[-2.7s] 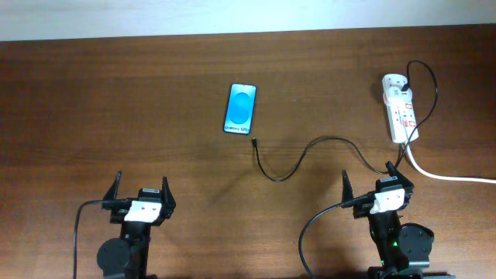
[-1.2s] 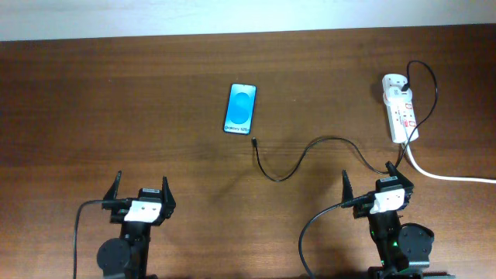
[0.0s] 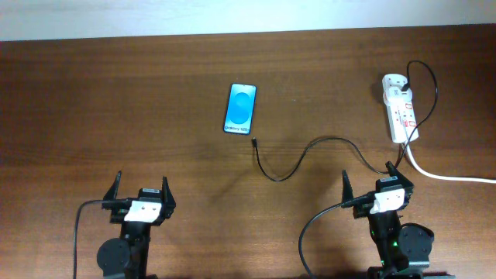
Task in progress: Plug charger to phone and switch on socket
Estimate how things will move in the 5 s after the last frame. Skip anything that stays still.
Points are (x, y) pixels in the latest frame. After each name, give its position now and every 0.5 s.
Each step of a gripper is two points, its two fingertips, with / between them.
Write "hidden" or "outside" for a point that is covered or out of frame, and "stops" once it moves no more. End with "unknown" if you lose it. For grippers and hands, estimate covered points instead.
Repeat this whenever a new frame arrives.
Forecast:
robot's left gripper: (121, 174)/(163, 179) (121, 174)/(163, 179) (119, 174)/(162, 179) (119, 174)/(162, 179) (119, 175)/(162, 178) (115, 170)/(160, 174) (116, 156)/(162, 163) (121, 144)/(166, 155) (129, 136)/(171, 150) (134, 124)/(175, 140) (136, 110)/(174, 124)
robot's right gripper: (345, 171)/(386, 163) (345, 171)/(386, 163) (345, 171)/(386, 163) (345, 171)/(386, 163) (345, 171)/(386, 163) (350, 159)/(394, 150) (350, 147)/(395, 135) (350, 146)/(395, 134) (347, 148)/(392, 134) (348, 136)/(392, 122) (344, 124)/(385, 111)

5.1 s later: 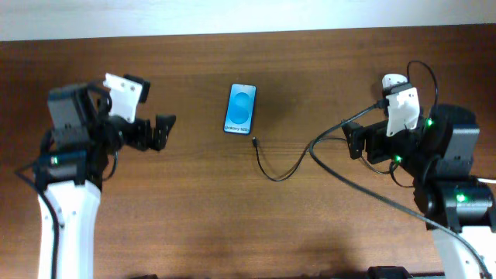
robot's left gripper: (136, 107)/(173, 120) (164, 88)/(197, 103) (175, 83)/(209, 96) (212, 63)/(248, 70) (232, 88)/(264, 94) (232, 101)/(264, 107) (227, 102)/(259, 106) (228, 106)/(258, 109) (230, 109)/(259, 112) (231, 105)/(262, 106) (234, 104)/(258, 105)
robot's right gripper: (344, 123)/(385, 110) (362, 107)/(400, 97) (357, 110)/(394, 100) (357, 111)/(393, 102) (356, 114)/(392, 105) stops

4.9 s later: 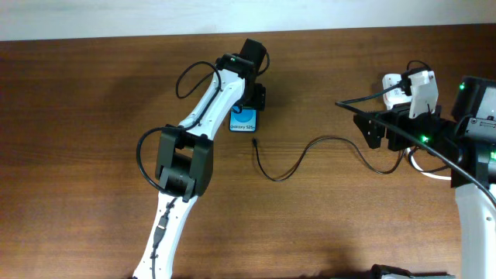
blue-screen smartphone: (244, 107) (243, 108) (243, 103) (242, 102) (229, 91) (224, 89) (221, 92) (218, 95) (214, 101) (210, 115) (214, 137)
robot's left gripper: (234, 104)/(258, 105) (233, 106)/(257, 107) (233, 100)/(257, 102) (232, 100)/(257, 101) (216, 89)/(243, 89) (212, 88)/(240, 87) (206, 85)/(236, 83) (206, 91)/(236, 90) (201, 100)/(231, 100) (194, 112)/(226, 113) (201, 133)/(230, 129)

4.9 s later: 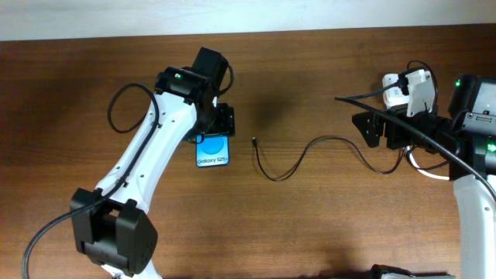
blue-screen smartphone: (211, 136) (224, 140) (216, 128) (210, 115) (217, 107) (206, 110) (183, 118) (175, 128) (180, 126) (196, 119) (214, 112)
robot's left gripper: (197, 134)/(227, 132) (214, 141)/(242, 131) (202, 143)/(222, 120) (212, 127)/(223, 98) (222, 123)/(227, 90) (210, 123)/(214, 91) (178, 133)/(187, 104) (166, 144)/(178, 117) (173, 138)/(189, 113) (180, 135)/(194, 108) (215, 127)/(223, 98)
robot's right gripper: (354, 118)/(389, 111) (354, 118)/(389, 111) (354, 118)/(389, 111) (354, 118)/(389, 111) (354, 118)/(389, 111) (354, 119)/(389, 111) (334, 113)/(363, 112) (299, 115)/(326, 113) (299, 114)/(326, 111) (297, 111)/(322, 109) (267, 98)/(290, 102)

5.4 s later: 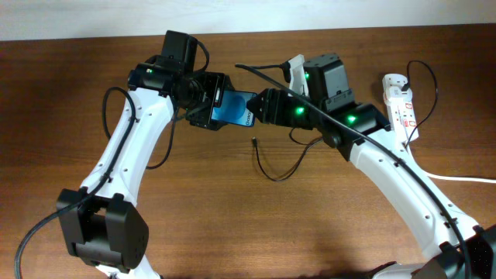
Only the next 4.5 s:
blue-screen smartphone: (229, 107) (233, 109) (238, 110) (240, 111) (241, 110) (242, 108) (245, 108) (265, 82) (286, 57) (281, 44)
robot's left gripper: (226, 121)/(232, 91) (237, 125)/(244, 95) (240, 126)/(248, 96) (243, 124)/(251, 95) (243, 124)/(251, 95) (243, 123)/(250, 93) (243, 127)/(252, 89) (242, 126)/(253, 86) (237, 94)/(256, 63) (246, 57)/(259, 28)
robot's right gripper: (249, 105)/(266, 108) (246, 108)/(259, 111) (245, 110)/(256, 111) (247, 109)/(255, 110) (250, 109)/(253, 109) (252, 108)/(252, 108) (254, 106)/(255, 106) (277, 93)/(278, 93) (325, 62)/(325, 62) (282, 44)/(282, 44)

